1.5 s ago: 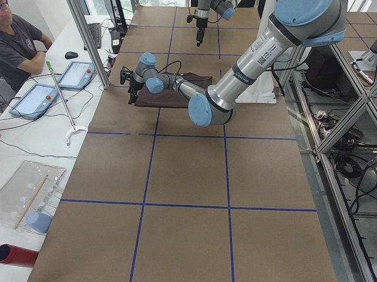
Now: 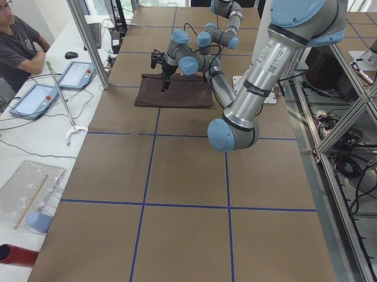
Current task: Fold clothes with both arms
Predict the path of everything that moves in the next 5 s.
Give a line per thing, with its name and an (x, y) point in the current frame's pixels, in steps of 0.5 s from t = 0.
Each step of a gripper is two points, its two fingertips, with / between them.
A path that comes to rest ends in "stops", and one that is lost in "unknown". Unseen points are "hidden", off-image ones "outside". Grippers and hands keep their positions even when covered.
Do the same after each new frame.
robot's left gripper: (162, 91)/(163, 80) (162, 91)/(163, 80) (163, 91)/(163, 80) (164, 91)/(164, 80) (165, 91)/(165, 79) (184, 100)/(182, 89) (210, 106)/(205, 96) (212, 109)/(208, 100) (211, 108)/(209, 103) (210, 104)/(210, 103) (210, 102)/(209, 102)
robot's right gripper: (206, 82)/(206, 73) (207, 81)/(207, 72) (206, 79)/(206, 70) (206, 74)/(205, 64) (205, 67)/(204, 58) (200, 63)/(200, 56) (199, 61)/(199, 54) (199, 60)/(199, 54) (199, 60)/(199, 53) (199, 61)/(200, 54) (203, 68)/(207, 63)

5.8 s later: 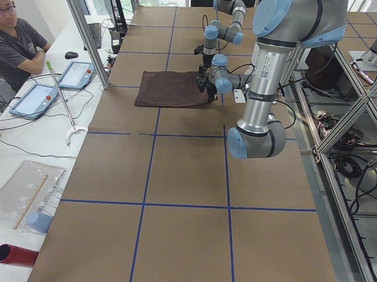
dark brown cloth: (175, 90) (175, 90) (175, 90) (175, 90) (175, 90) (175, 89) (176, 89) (176, 89) (181, 90) (187, 90) (192, 91)
robot's left gripper: (210, 102)/(209, 102) (209, 102)/(209, 102) (209, 102)/(209, 101) (209, 102)/(209, 102) (209, 102)/(209, 102) (209, 102)/(209, 102) (209, 102)/(209, 102) (209, 102)/(209, 102) (210, 99)/(209, 99) (219, 91)/(219, 91) (231, 85)/(231, 85)
robot's right gripper: (203, 78)/(211, 73) (204, 81)/(213, 76) (207, 82)/(216, 77) (207, 82)/(216, 77) (208, 82)/(215, 78) (208, 82)/(214, 79) (208, 82)/(212, 79) (209, 80)/(209, 80) (208, 78)/(209, 77) (213, 73)/(213, 73) (217, 72)/(217, 71)

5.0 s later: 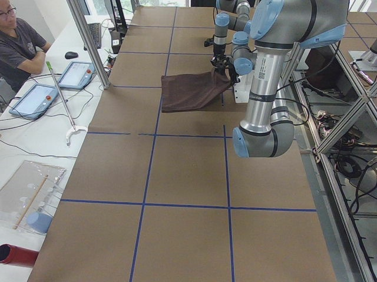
dark brown cloth: (192, 91) (187, 91) (184, 92) (182, 93) (181, 93) stops
robot's left gripper: (232, 85)/(231, 85) (209, 83)/(209, 83) (190, 87)/(190, 87) (187, 89)/(186, 89) (169, 98)/(168, 97) (141, 111)/(136, 100) (135, 116)/(134, 104) (125, 140)/(131, 126) (123, 176)/(138, 163) (134, 199)/(149, 184) (147, 206)/(159, 189)
robot's right gripper: (217, 72)/(217, 71) (204, 67)/(204, 67) (185, 71)/(186, 70) (180, 75)/(180, 75) (168, 77)/(169, 76) (145, 72)/(153, 69) (141, 54)/(150, 49) (154, 25)/(158, 20) (176, 10)/(176, 5) (185, 6)/(185, 2) outside

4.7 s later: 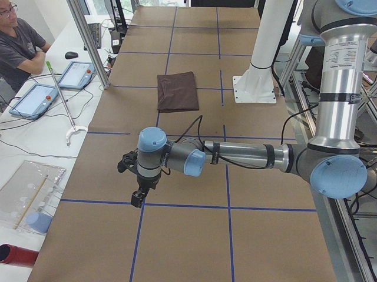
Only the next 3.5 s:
robot's left gripper: (139, 206)/(153, 189) (150, 205)/(161, 186) (152, 204)/(162, 185) (151, 203)/(162, 185) (152, 203)/(161, 185) (154, 203)/(159, 183) (156, 201)/(161, 181) (157, 201)/(161, 181)

